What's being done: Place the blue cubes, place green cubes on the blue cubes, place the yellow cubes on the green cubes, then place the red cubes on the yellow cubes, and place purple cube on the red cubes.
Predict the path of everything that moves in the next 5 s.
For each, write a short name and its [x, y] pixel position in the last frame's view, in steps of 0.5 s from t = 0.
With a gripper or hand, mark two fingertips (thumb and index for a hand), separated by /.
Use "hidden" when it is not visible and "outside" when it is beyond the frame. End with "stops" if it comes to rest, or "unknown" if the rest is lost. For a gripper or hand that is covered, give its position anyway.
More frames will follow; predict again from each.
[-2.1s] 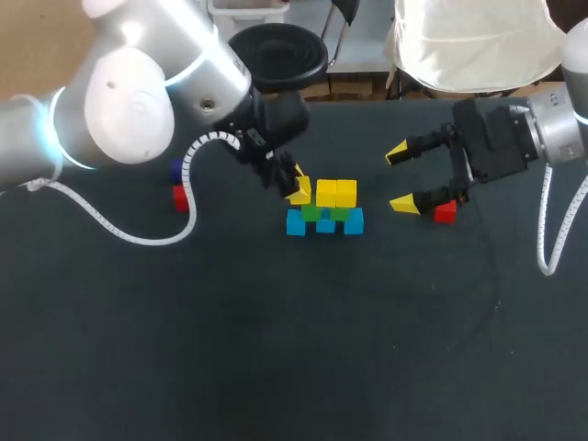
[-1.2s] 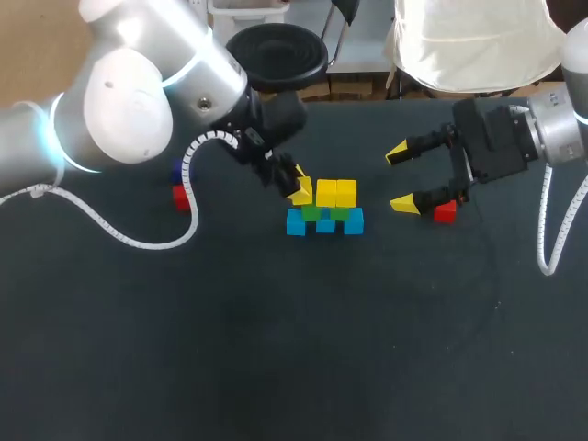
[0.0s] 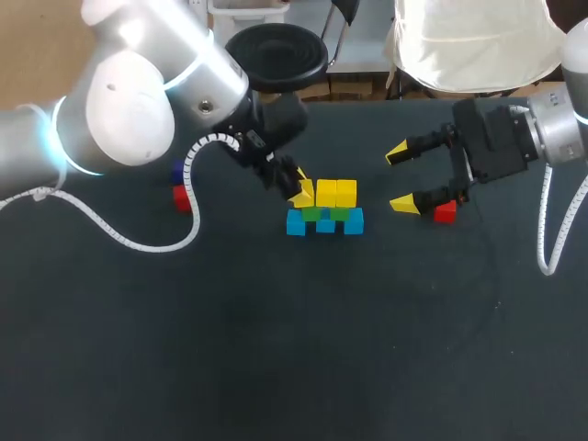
robot's left gripper: [303, 186]/[305, 198] [305, 186]/[306, 198] [305, 188]/[307, 200] [305, 188]/[307, 200] [306, 187]/[308, 200] [306, 189]/[308, 201] [307, 187]/[309, 200] [307, 182]/[310, 206] [304, 162]/[310, 200] [291, 147]/[299, 187] [270, 134]/[279, 173]

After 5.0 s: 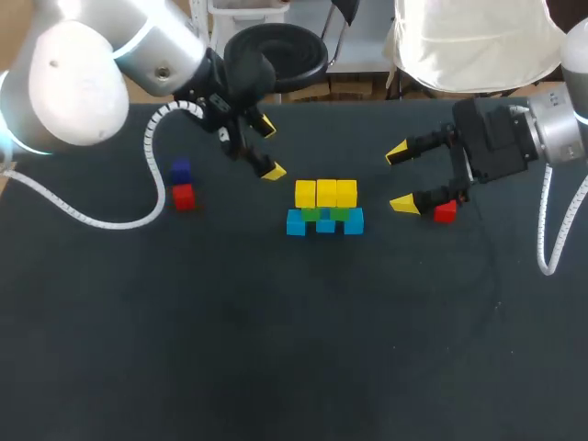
robot's left gripper: [270, 134]/[279, 173] [260, 129]/[268, 166] [259, 130]/[267, 168] [256, 121]/[258, 160] stops
robot's right gripper: [393, 204]/[389, 161] [393, 204]/[389, 161] [393, 204]/[389, 161] [393, 204]/[389, 161] [410, 210]/[406, 168] [466, 213]/[455, 171] [468, 217]/[458, 180] [473, 222]/[465, 184] [456, 221]/[451, 185] [448, 216]/[442, 182] [441, 208]/[439, 195]

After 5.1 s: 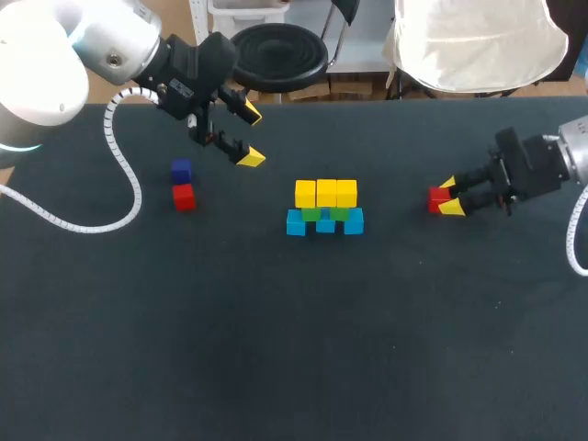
red cube: [439, 200] [438, 189] [426, 169] [405, 169] [399, 168] [395, 167] [373, 167] [345, 187] stops
robot's right gripper: [441, 207]/[439, 195] [440, 195]/[437, 183] [428, 177]/[425, 164] [404, 178]/[399, 164] [403, 176]/[397, 163] [398, 175]/[393, 162] [372, 174]/[370, 160] [347, 197]/[346, 183] [343, 192]/[341, 178] [345, 193]/[345, 180] [344, 196]/[344, 183]

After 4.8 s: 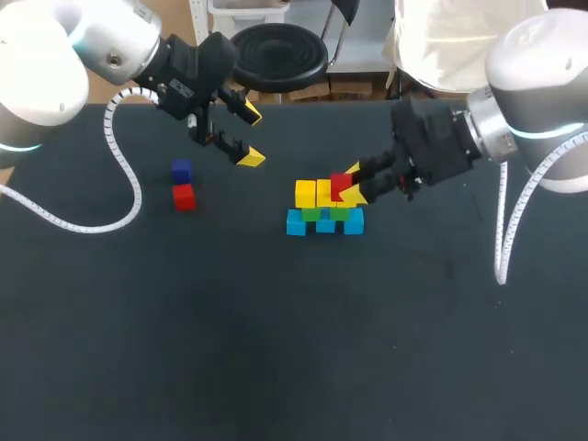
robot's right gripper: [343, 197]/[344, 184] [344, 193]/[345, 180] [341, 190]/[341, 177] [341, 190]/[341, 178] [340, 189]/[340, 177] [341, 188]/[341, 176] [339, 187]/[339, 175] [340, 188]/[340, 176] [339, 190]/[339, 172] [345, 195]/[344, 158] [369, 190]/[364, 149]

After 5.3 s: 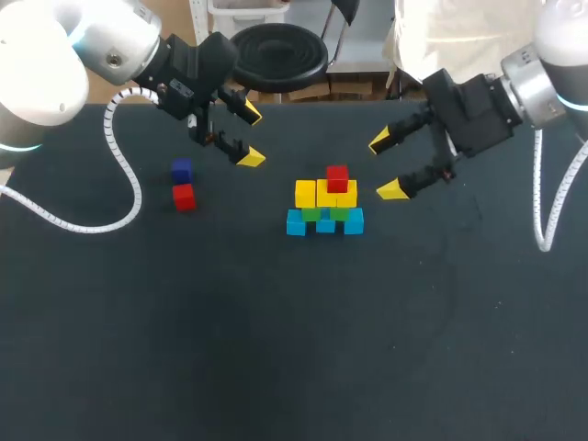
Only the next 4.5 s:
human hand: outside outside outside [266, 54]/[278, 60] [394, 59]/[402, 66] [495, 60]/[503, 65] outside outside outside outside
robot's left gripper: [257, 120]/[259, 159] [257, 120]/[259, 159] [257, 120]/[259, 159] [252, 121]/[255, 159] [213, 149]/[217, 185] [176, 173]/[184, 203] [174, 172]/[183, 200] [159, 171]/[165, 196] [166, 176]/[174, 205] [167, 175]/[175, 205]
robot's right gripper: [381, 193]/[375, 151] [403, 192]/[392, 148] [413, 193]/[401, 148] stops

